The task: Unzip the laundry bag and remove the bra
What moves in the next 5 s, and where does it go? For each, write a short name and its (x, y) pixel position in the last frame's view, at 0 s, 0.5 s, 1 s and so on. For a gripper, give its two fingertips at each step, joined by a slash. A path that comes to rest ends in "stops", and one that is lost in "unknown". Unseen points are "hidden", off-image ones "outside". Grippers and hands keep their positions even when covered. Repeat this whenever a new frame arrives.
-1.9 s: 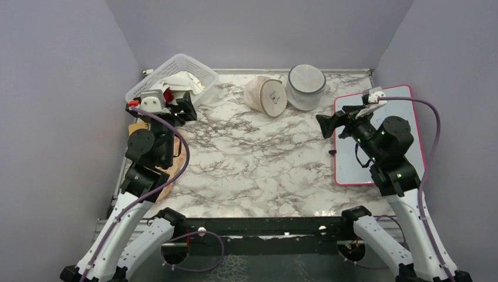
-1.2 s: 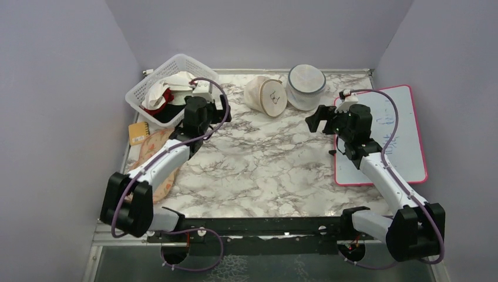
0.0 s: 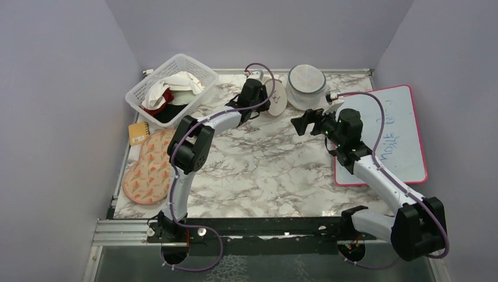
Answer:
beige mesh laundry bag: (266, 96) (254, 114) (258, 136) (258, 143) (255, 144) (253, 145) (252, 146) (252, 147) (252, 146) (255, 144) (256, 144)
robot's left gripper: (265, 102)/(268, 102) (250, 122)/(251, 122) (249, 145)/(250, 145) (254, 148)/(254, 149) (249, 145)/(253, 149) (214, 133)/(234, 139) (238, 150)/(251, 167) (254, 155)/(259, 170) (253, 155)/(255, 158) (257, 146)/(258, 147) (256, 145)/(257, 147)
robot's right gripper: (293, 119)/(312, 114) (286, 127)/(303, 121) (279, 151)/(287, 148) (277, 151)/(281, 148) (273, 158)/(275, 155) (266, 164)/(270, 159) (277, 149)/(287, 137) (286, 152)/(301, 133) (287, 150)/(302, 133) (275, 162)/(281, 145) (263, 153)/(267, 143)

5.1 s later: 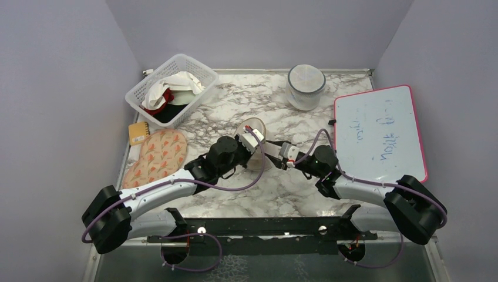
robot's left gripper: (256, 146)/(257, 147) (256, 146)/(257, 147) (256, 146)/(257, 147) (256, 146)/(257, 147) (256, 146)/(257, 148) (256, 147)/(258, 148) (256, 147)/(258, 148) (255, 149)/(256, 151) (254, 149)/(255, 150) (254, 148)/(265, 162) (264, 143)/(275, 153)
robot's right gripper: (261, 151)/(265, 141) (260, 145)/(265, 135) (261, 142)/(266, 134) (262, 141)/(266, 134) (264, 139)/(268, 133) (264, 139)/(267, 134) (265, 137)/(266, 136) (271, 131)/(272, 130) (271, 129)/(272, 127) (272, 142)/(273, 140) (272, 151)/(272, 150)

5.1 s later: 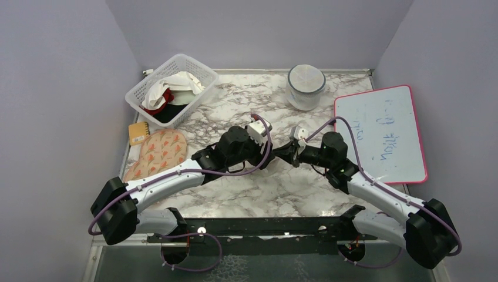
beige mesh laundry bag: (258, 151) (259, 153) (262, 161) (261, 164) (261, 164) (261, 166) (260, 170) stops
robot's left gripper: (264, 146)/(274, 155) (267, 153)/(269, 154) (258, 157)/(260, 158) (253, 160)/(254, 161) (254, 152)/(264, 162) (265, 155)/(269, 159) (260, 157)/(262, 158) (250, 156)/(252, 157) (250, 159)/(253, 161) (255, 149)/(265, 158) (260, 148)/(261, 149)
robot's right gripper: (271, 152)/(272, 151) (272, 153)/(272, 152) (274, 143)/(275, 142) (269, 139)/(270, 137) (270, 146)/(271, 144) (270, 150)/(271, 148) (271, 146)/(271, 144) (267, 142)/(268, 141) (270, 144)/(270, 142) (271, 148)/(271, 147) (271, 148)/(271, 147)

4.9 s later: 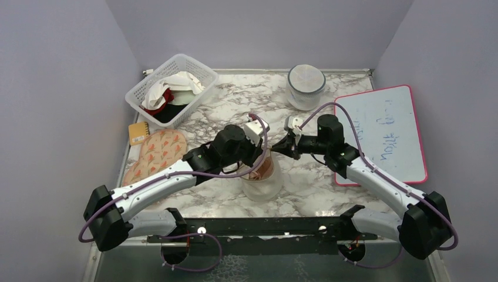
robot's left gripper: (261, 148)/(263, 150) (251, 146)/(253, 148) (249, 148)/(255, 155) (259, 145)/(264, 151) (256, 146)/(257, 148) (251, 148)/(252, 150) (250, 152)/(251, 154) (251, 154)/(252, 156) (246, 136)/(247, 138) (248, 133)/(249, 134) (241, 128)/(243, 129)
robot's right gripper: (272, 148)/(272, 147) (268, 144)/(268, 143) (268, 146)/(268, 145) (268, 148)/(268, 147) (266, 144)/(266, 143) (260, 145)/(260, 144) (258, 146)/(258, 145) (258, 149)/(257, 146) (270, 143)/(285, 127) (277, 165)/(291, 158) (283, 175)/(291, 173)

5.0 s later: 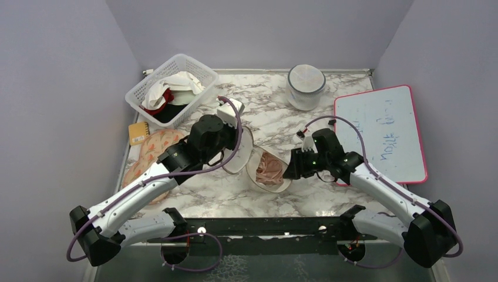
beige mesh laundry bag: (258, 164) (255, 167) (256, 167) (256, 167) (257, 167) (258, 167) (258, 168) (258, 174) stops
pink satin bra: (270, 169) (271, 170) (271, 170) (271, 170) hidden hidden (272, 173) (271, 165) (261, 145) (240, 110) (206, 80)
robot's left gripper: (240, 128)/(242, 129) (224, 129)/(236, 134) (254, 146)/(263, 158) (273, 167)/(276, 178) (277, 172)/(279, 182) (278, 173)/(280, 178) (279, 169)/(280, 171) (273, 156)/(274, 158) (267, 137)/(268, 139) (246, 101)/(249, 102) (197, 59)/(200, 60)

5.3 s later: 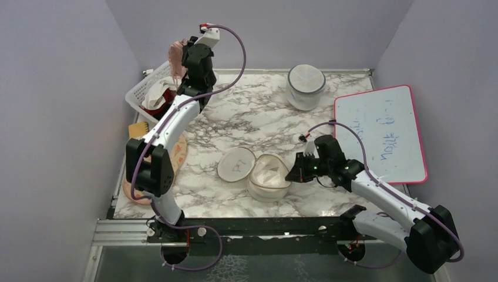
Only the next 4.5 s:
beige mesh laundry bag: (256, 174) (256, 174) (256, 174) (256, 174) (257, 174) (258, 177) (257, 178) (257, 179) (257, 181) (257, 184)
pink satin bra: (179, 61) (188, 82) (190, 88) stops
robot's left gripper: (182, 47)/(184, 47) (182, 63)/(199, 70) (193, 78)/(219, 81) (253, 146)/(260, 152) (271, 175)/(275, 180) (267, 181)/(272, 187) (266, 187)/(272, 196) (266, 187)/(270, 192) (269, 184)/(270, 185) (266, 178)/(267, 180)
robot's right gripper: (286, 178)/(287, 178) (286, 178)/(286, 178) (286, 178)/(286, 178) (285, 178)/(285, 178) (284, 184)/(285, 184) (284, 195)/(285, 195) (283, 196)/(284, 196) (283, 196)/(284, 196) (283, 193)/(283, 193) (283, 178)/(284, 178)

